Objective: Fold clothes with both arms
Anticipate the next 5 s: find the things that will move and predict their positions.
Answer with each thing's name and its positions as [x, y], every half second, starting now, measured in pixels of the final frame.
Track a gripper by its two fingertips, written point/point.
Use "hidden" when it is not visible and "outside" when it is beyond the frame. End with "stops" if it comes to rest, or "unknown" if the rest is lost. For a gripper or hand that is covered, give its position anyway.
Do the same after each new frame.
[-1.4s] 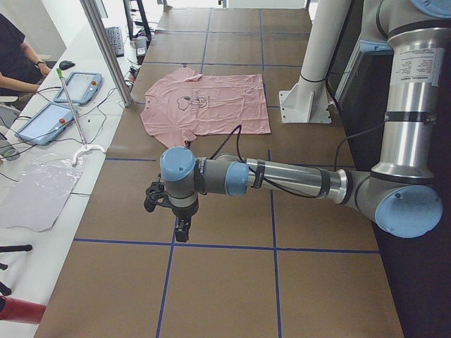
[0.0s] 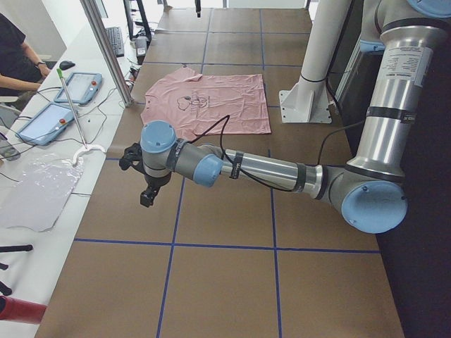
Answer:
robot's right gripper: [201, 18]/[199, 13] [188, 41]/[188, 36] [182, 56]/[182, 49] [183, 66]/[183, 60] [185, 70]/[185, 63] [185, 71]/[185, 64] [185, 69]/[185, 68] [182, 67]/[182, 67] [181, 73]/[181, 73] [175, 80]/[175, 80] [174, 83]/[174, 81]

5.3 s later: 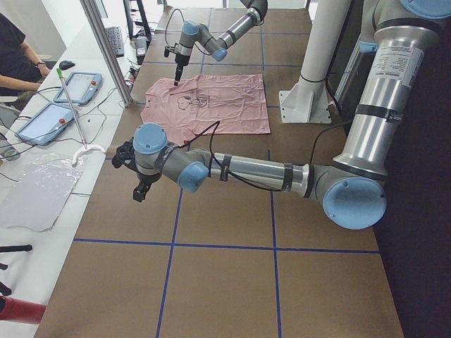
robot's left gripper: [143, 200]/[157, 179] [148, 170]/[156, 152] [162, 152]/[166, 136] [172, 150]/[174, 136] [173, 155]/[175, 142] [175, 156]/[177, 144] [175, 154]/[176, 147] [175, 149]/[176, 148] [178, 125]/[178, 125] [175, 106]/[174, 106] [176, 106]/[175, 103]
robot's right gripper: [176, 86]/[176, 81] [189, 78]/[192, 70] [200, 59]/[202, 51] [204, 52]/[204, 44] stops

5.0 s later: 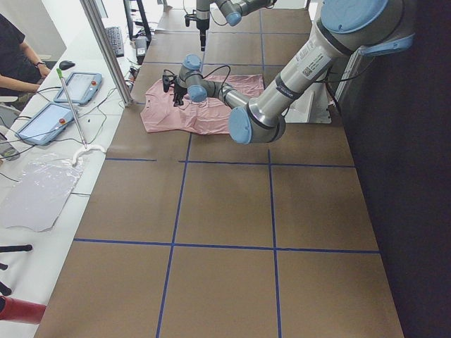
robot's left gripper: [176, 106]/[175, 103] [180, 107]/[178, 94] [196, 111]/[194, 97] [213, 121]/[212, 108] [219, 125]/[219, 112] [222, 124]/[221, 110] [223, 121]/[222, 108] [223, 120]/[222, 107] [223, 119]/[222, 106] stops
robot's right gripper: [204, 52]/[204, 45] [204, 52]/[204, 45] [214, 52]/[216, 46] [231, 58]/[233, 52] [247, 72]/[249, 65] [253, 78]/[255, 71] [255, 80]/[257, 72] [257, 80]/[258, 72] [258, 80]/[258, 75] [258, 79]/[259, 75] [258, 76]/[258, 76]

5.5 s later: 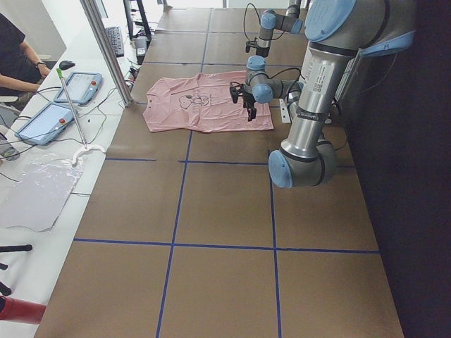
pink t-shirt: [209, 102] [209, 102] [209, 102] [209, 102] [209, 102] [209, 102] [208, 102] [208, 102] [211, 102] [218, 103] [224, 104]
robot's left gripper: [245, 120]/[241, 108] [270, 126]/[263, 115] [273, 128]/[267, 118] [273, 131]/[267, 120] [273, 131]/[267, 120] [273, 132]/[267, 121] [273, 133]/[267, 123] [270, 128]/[270, 127] [270, 125]/[269, 125] [270, 121]/[270, 121] [286, 111]/[286, 111]
robot's right gripper: [259, 76]/[259, 75] [258, 76]/[258, 76] [258, 75]/[258, 75] [258, 75]/[258, 75] [258, 75]/[258, 75] [258, 75]/[258, 75] [258, 75]/[258, 74] [258, 74]/[258, 74] [258, 74]/[258, 74] [261, 71]/[261, 71] [267, 66]/[267, 66]

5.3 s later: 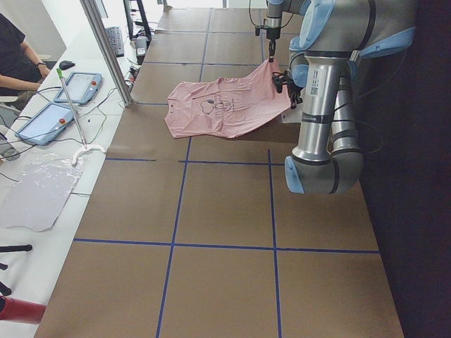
pink t-shirt: [228, 104] [224, 106] [215, 107] [206, 107] [200, 106] [197, 106] stops
robot's left gripper: [292, 109]/[292, 109] [280, 111]/[280, 111] [253, 110]/[253, 110] [227, 114]/[227, 113] [196, 122]/[196, 122] [185, 130]/[185, 130] [180, 132]/[180, 132] [174, 134]/[174, 133] [173, 133]/[173, 133] [174, 131]/[174, 131] [175, 134]/[174, 125]
robot's right gripper: [271, 63]/[271, 63] [264, 63]/[264, 62] [239, 60]/[239, 59] [211, 60]/[211, 60] [189, 65]/[189, 65] [177, 72]/[177, 72] [175, 74]/[175, 74] [174, 74]/[174, 74] [175, 75]/[175, 75] [177, 78]/[177, 77] [179, 80]/[179, 74]

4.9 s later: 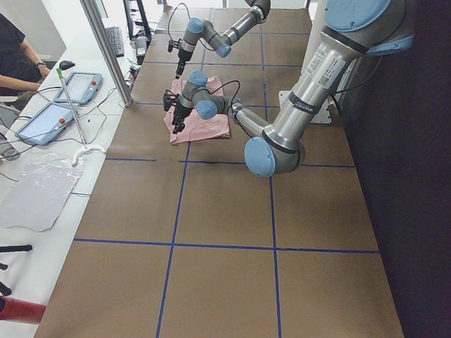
pink t-shirt: [197, 110] [197, 110] [197, 110] [197, 110] [197, 110] [197, 110] [201, 107] [215, 100] [229, 92] [238, 88] [238, 89]
robot's left gripper: [175, 133]/[174, 126] [177, 129]/[176, 115] [182, 123]/[180, 109] [186, 122]/[183, 109] [187, 122]/[184, 109] [187, 123]/[185, 109] [187, 123]/[185, 109] [189, 121]/[186, 107] [194, 119]/[192, 106] [201, 117]/[199, 103] [234, 113]/[230, 101]
robot's right gripper: [178, 80]/[178, 75] [192, 75]/[193, 68] [211, 75]/[213, 68] [218, 81]/[220, 73] [218, 82]/[220, 75] [219, 81]/[219, 79] [220, 78]/[220, 78] [237, 68]/[237, 67] [270, 68]/[270, 68] [278, 70]/[278, 66] [260, 65]/[261, 59]

